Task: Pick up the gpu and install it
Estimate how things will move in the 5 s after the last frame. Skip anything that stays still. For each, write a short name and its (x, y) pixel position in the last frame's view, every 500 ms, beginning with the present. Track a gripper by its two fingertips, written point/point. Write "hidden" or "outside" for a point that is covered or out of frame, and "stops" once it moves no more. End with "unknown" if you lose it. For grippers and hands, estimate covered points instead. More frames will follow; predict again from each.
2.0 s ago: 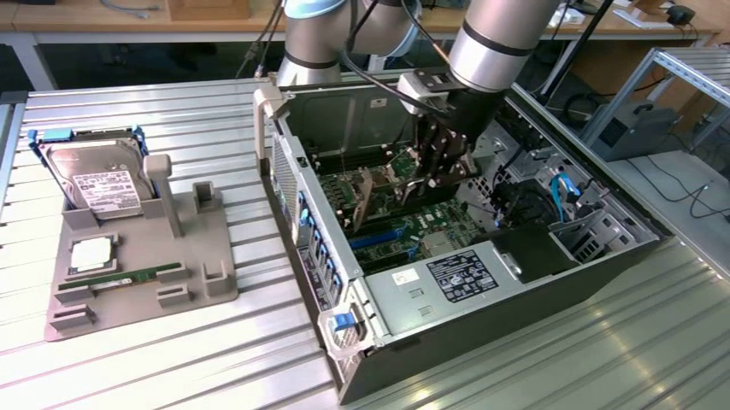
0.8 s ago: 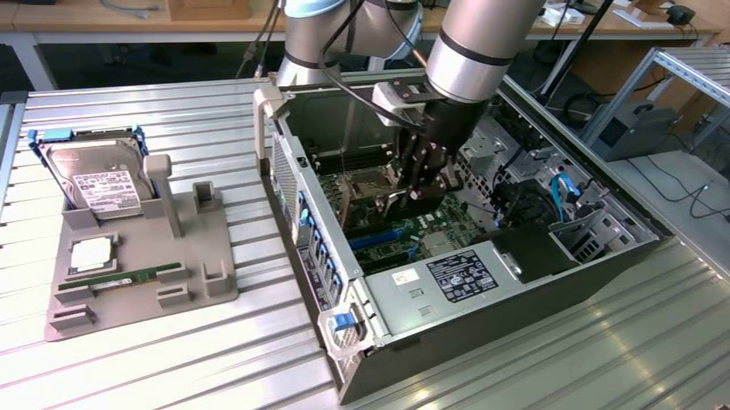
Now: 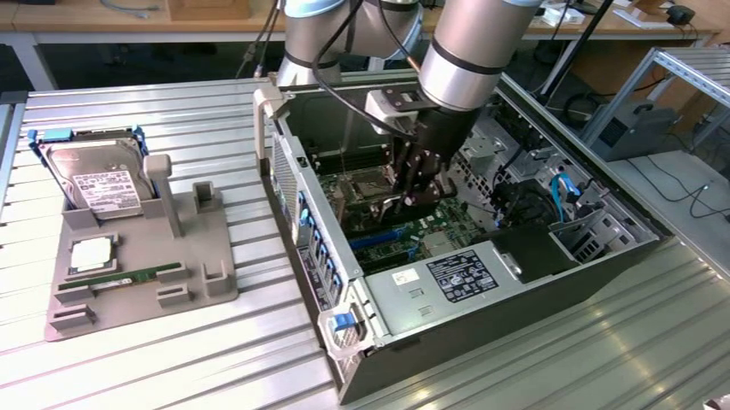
black graphics card: (394, 205) (387, 210) (384, 211) (382, 213) (381, 214) (379, 216) stops
black robot gripper: (399, 207)/(404, 196) (395, 212)/(398, 200) (393, 213)/(396, 202) (392, 215)/(394, 204) (390, 218)/(392, 206) (389, 219)/(391, 208) stops

